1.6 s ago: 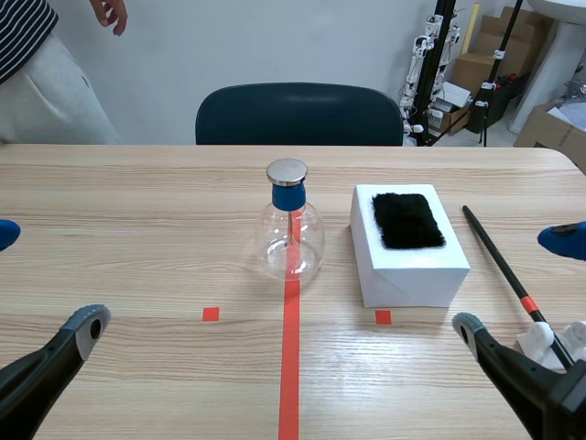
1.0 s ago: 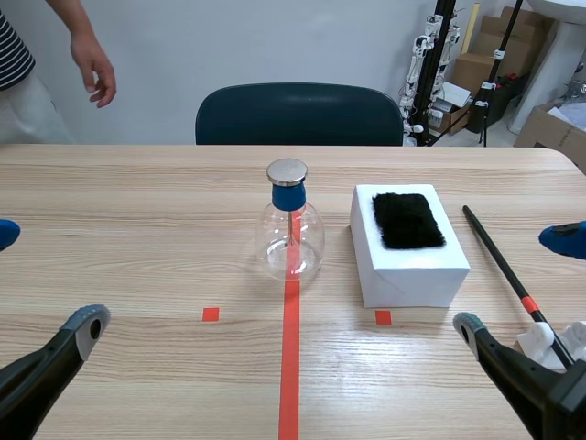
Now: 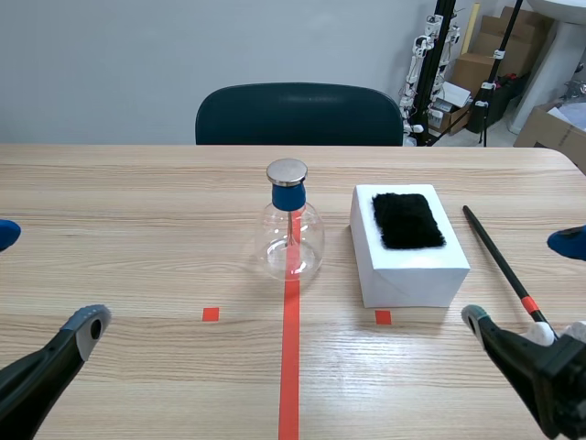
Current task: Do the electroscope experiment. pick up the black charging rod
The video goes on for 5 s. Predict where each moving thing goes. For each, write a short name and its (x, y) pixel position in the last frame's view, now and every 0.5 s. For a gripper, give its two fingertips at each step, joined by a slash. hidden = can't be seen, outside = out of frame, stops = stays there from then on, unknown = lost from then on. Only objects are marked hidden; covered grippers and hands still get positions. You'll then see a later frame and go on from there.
robot's left gripper: (11, 223)/(96, 297) (11, 223)/(96, 297) (11, 223)/(96, 297) (17, 222)/(94, 281) (61, 256)/(122, 314) (76, 266)/(126, 327) (84, 269)/(127, 333) (73, 275)/(114, 337) stops
robot's right gripper: (480, 306)/(561, 248) (515, 228)/outside (515, 268)/outside (513, 289)/outside (518, 272)/outside (495, 280)/(579, 276) (487, 292)/(568, 291) (482, 303)/(561, 304) (478, 306)/(557, 309) (484, 306)/(558, 310) (506, 302)/(548, 306)

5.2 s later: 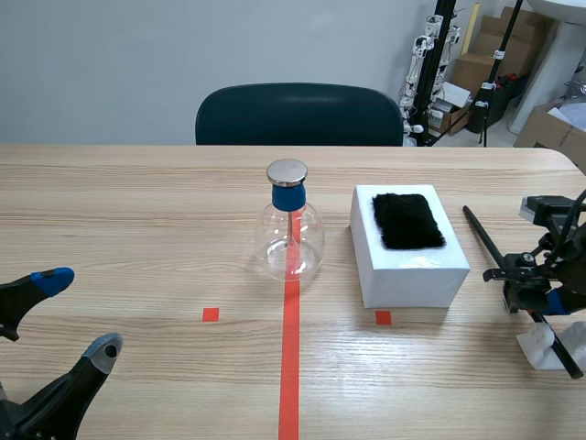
black charging rod with red band: (520, 290) (519, 291) (522, 291) (525, 290) (540, 264) (580, 167) (564, 140) (508, 182) (424, 217) (419, 228) (415, 233)
robot's right gripper: (511, 304)/(543, 306) (522, 306)/(533, 307) (528, 306)/(538, 306) (527, 304)/(537, 305) (538, 287)/(547, 287) outside outside outside (514, 258)/(529, 245) (509, 265)/(524, 252) (501, 269)/(515, 256)

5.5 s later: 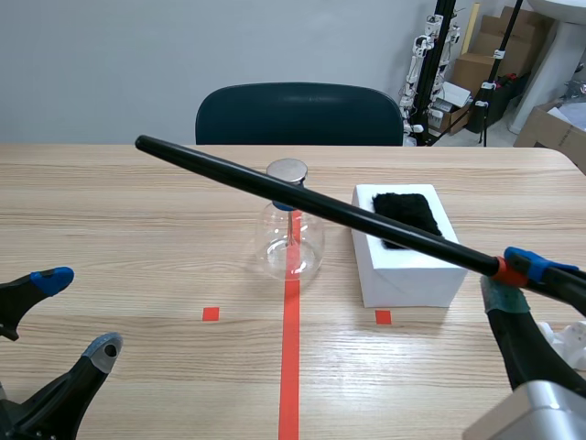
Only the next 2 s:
black charging rod with red band: (411, 237) (396, 239) stops
robot's right gripper: (501, 269)/(514, 256) (489, 270)/(502, 256) stops

